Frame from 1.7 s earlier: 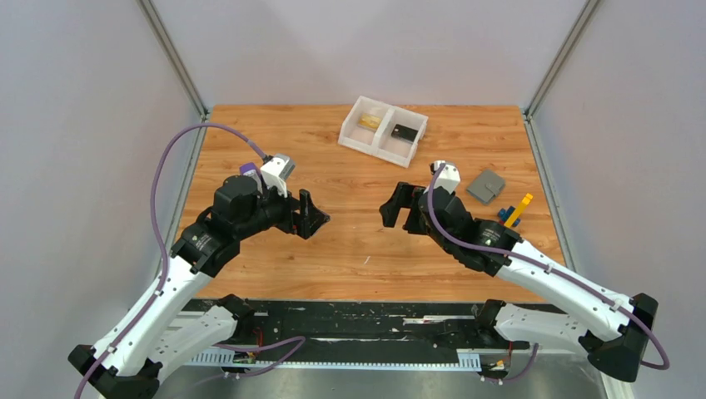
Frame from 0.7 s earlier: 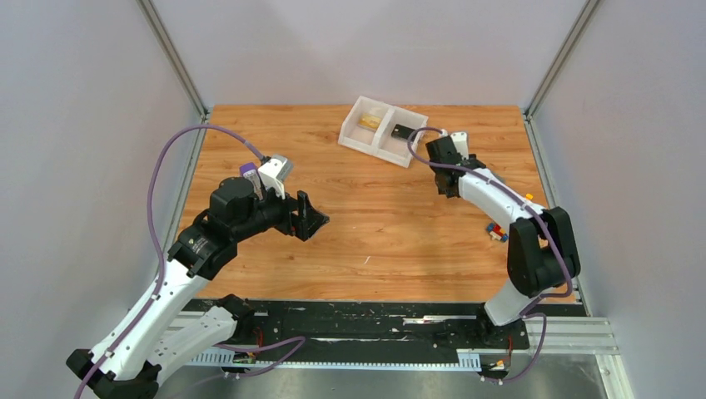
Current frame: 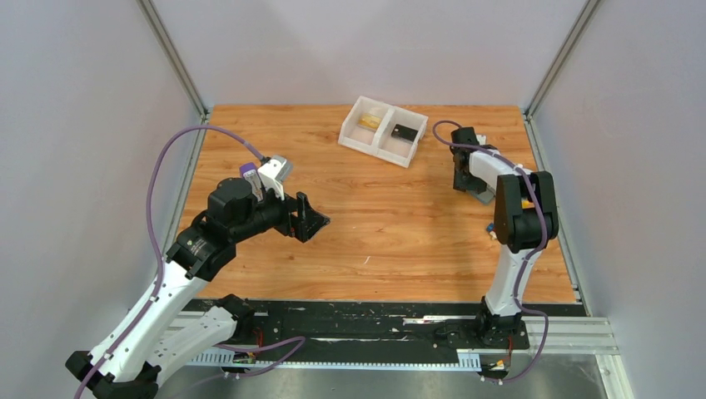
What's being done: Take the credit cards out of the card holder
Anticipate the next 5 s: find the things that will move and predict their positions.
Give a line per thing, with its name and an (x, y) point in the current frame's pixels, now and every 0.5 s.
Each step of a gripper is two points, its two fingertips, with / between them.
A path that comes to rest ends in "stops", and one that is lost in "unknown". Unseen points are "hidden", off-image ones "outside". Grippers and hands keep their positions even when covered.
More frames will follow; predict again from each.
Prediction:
grey card holder: (485, 190) (485, 195) (450, 215) (400, 247) (379, 271) (377, 269) (379, 265) (379, 257) (372, 250) (373, 255) (376, 259)
robot's left gripper: (305, 205)/(328, 217) (305, 205)/(328, 217) (304, 204)/(328, 217) (299, 201)/(324, 212) (296, 213)/(323, 220) (302, 218)/(328, 224) (308, 226)/(332, 230) (327, 242)/(346, 243) (350, 249)/(367, 250) (357, 255)/(358, 255) (342, 260)/(360, 260)
robot's right gripper: (467, 190)/(481, 191) (473, 190)/(474, 191) (442, 203)/(443, 203) (368, 258)/(370, 257) (366, 263)/(380, 264) (374, 263)/(387, 267) (384, 259)/(385, 259) (389, 255)/(391, 255) (378, 251)/(379, 251) (384, 253)/(385, 253) (384, 254)/(386, 254)

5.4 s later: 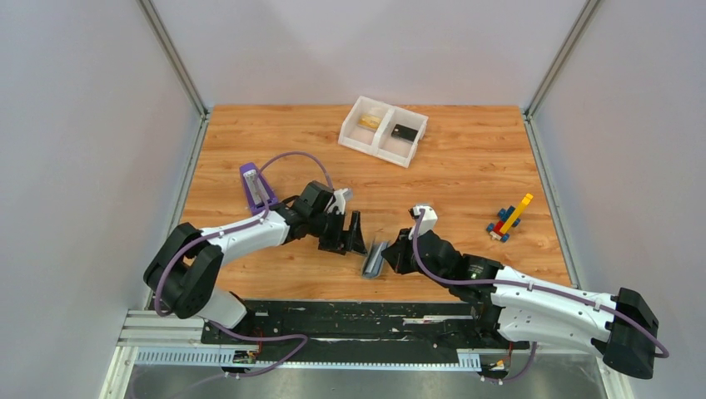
grey card holder: (374, 259) (375, 261) (376, 262) (374, 267) (371, 268) (370, 270) (371, 272) stops
robot's left gripper: (347, 253)/(367, 253) (357, 249)/(376, 252) (360, 252)/(360, 252) (355, 259)/(355, 259) (351, 261)/(351, 261) (350, 262)/(350, 262) (350, 264)/(350, 264) (352, 266)/(353, 266) (348, 267)/(356, 266) (343, 264)/(356, 263) (346, 258)/(363, 256)
robot's right gripper: (383, 253)/(384, 252) (383, 253)/(384, 252) (391, 256)/(399, 256) (375, 251)/(392, 253) (378, 265)/(397, 271) (375, 266)/(394, 273) (368, 264)/(385, 271) (358, 262)/(368, 265) (359, 267)/(366, 268) (355, 269)/(365, 269) (350, 273)/(360, 273)

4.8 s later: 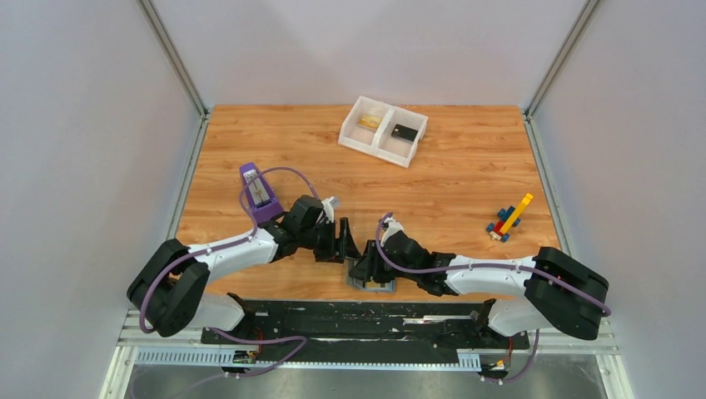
grey card holder: (372, 276) (372, 276) (372, 273) (374, 272) (377, 268) (380, 267) stops
black credit card: hidden hidden (360, 273) (362, 271) (367, 265) (371, 265) (373, 262) (373, 260) (382, 263) (388, 250) (393, 233)
robot's left gripper: (345, 260)/(361, 258) (348, 262)/(361, 261) (352, 263)/(355, 263) (359, 260)/(359, 260) (364, 257)/(364, 257) (367, 255)/(367, 255) (369, 254)/(369, 254) (370, 251)/(370, 251) (367, 253)/(367, 253) (364, 250)/(364, 250) (354, 251)/(363, 249)
robot's right gripper: (350, 273)/(360, 273) (350, 273)/(360, 273) (352, 272)/(363, 272) (361, 266)/(370, 267) (372, 269)/(381, 270) (376, 262)/(383, 263) (376, 262)/(382, 262) (379, 261)/(380, 261) (385, 263)/(385, 263) (389, 261)/(389, 261) (395, 237)/(396, 237)

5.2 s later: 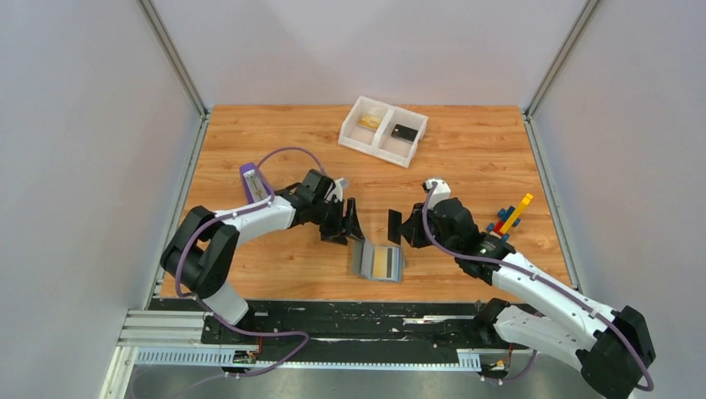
black credit card: (395, 226) hidden hidden hidden (371, 210) (372, 207) (373, 202) (381, 178) (392, 145) (400, 130) (407, 127)
robot's left gripper: (348, 242)/(363, 239) (354, 215)/(372, 210) (359, 225)/(368, 221) (365, 222)/(365, 222) (361, 209)/(361, 209) (362, 210)/(362, 210) (364, 202)/(364, 202) (359, 201)/(364, 204) (334, 194)/(353, 202) (320, 213)/(342, 220) (319, 214)/(341, 222)
robot's right gripper: (398, 229)/(400, 229) (377, 234)/(379, 233) (370, 236)/(371, 235) (360, 248)/(377, 235) (382, 224)/(394, 220) (384, 225)/(395, 224) (383, 216)/(387, 216) (384, 212)/(385, 212) (398, 166)/(399, 166) (402, 139)/(403, 140) (413, 129)/(414, 130)

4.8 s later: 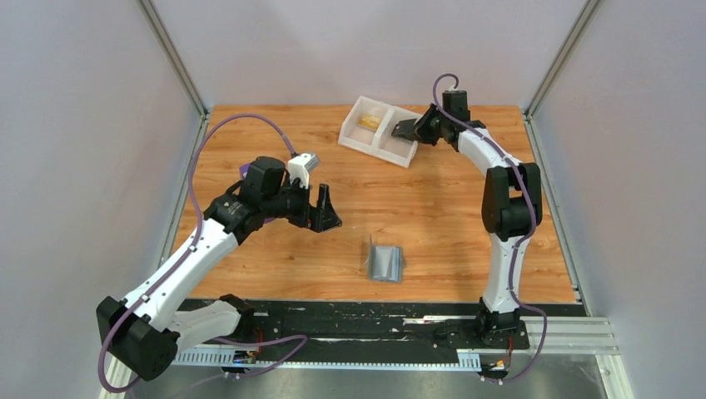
robot's left gripper: (319, 214)/(341, 222) (319, 214)/(341, 222) (318, 214)/(340, 223) (317, 215)/(340, 223) (324, 223)/(346, 229) (347, 248)/(369, 253) (354, 253)/(374, 257) (360, 243)/(381, 248) (362, 248)/(374, 251) (360, 259)/(360, 259) (360, 263)/(360, 263)
robot's right gripper: (409, 133)/(410, 133) (411, 126)/(412, 127) (409, 130)/(410, 132) (409, 121)/(412, 124) (414, 129)/(419, 133) (415, 194)/(424, 198) (420, 227)/(429, 231) (417, 235)/(426, 239) (396, 250)/(406, 254) (379, 256)/(392, 261) (379, 257)/(393, 263)

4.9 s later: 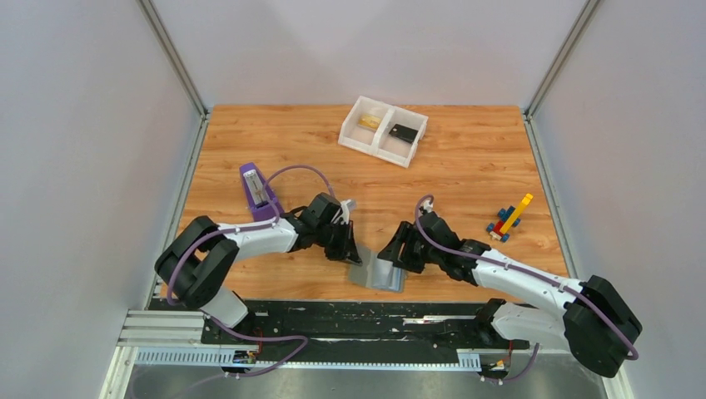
robot's right gripper: (379, 256)/(393, 262) (378, 267)/(394, 274) (378, 265)/(391, 271) (371, 264)/(382, 267) (367, 262)/(375, 265) (362, 260)/(370, 262) (360, 264)/(366, 265) (356, 264)/(363, 266) (355, 268)/(361, 269) (364, 262)/(370, 263) (375, 265)/(382, 267)

